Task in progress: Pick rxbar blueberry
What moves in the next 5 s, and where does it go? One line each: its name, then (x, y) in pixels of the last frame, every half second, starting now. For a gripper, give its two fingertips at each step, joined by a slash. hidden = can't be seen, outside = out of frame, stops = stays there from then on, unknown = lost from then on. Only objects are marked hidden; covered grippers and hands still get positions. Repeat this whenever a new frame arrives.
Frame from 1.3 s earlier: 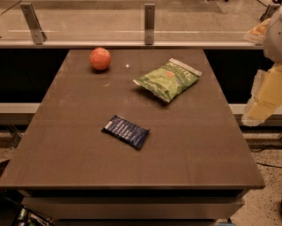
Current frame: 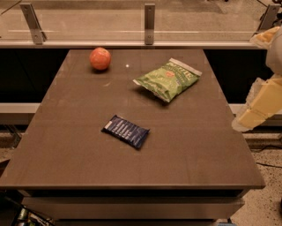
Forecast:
robot gripper: (235, 127)/(251, 40) (224, 134)/(243, 50) (212, 140)/(236, 61) (201, 147)/(230, 70) (192, 154)/(225, 79) (181, 151)/(219, 82) (170, 149)/(213, 84) (162, 148)/(208, 85) (158, 151)/(202, 89) (153, 155)/(195, 95) (144, 162)/(183, 102)

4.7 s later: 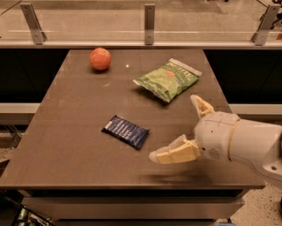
robot gripper: (151, 157)/(192, 97) (140, 164)/(179, 104) (130, 164)/(166, 105) (121, 162)/(155, 104) (115, 162)/(147, 104) (112, 157)/(139, 108) (112, 143)/(128, 116) (114, 136)/(121, 119) (114, 135)/(120, 119) (113, 130)/(117, 121) (114, 123)/(114, 119)

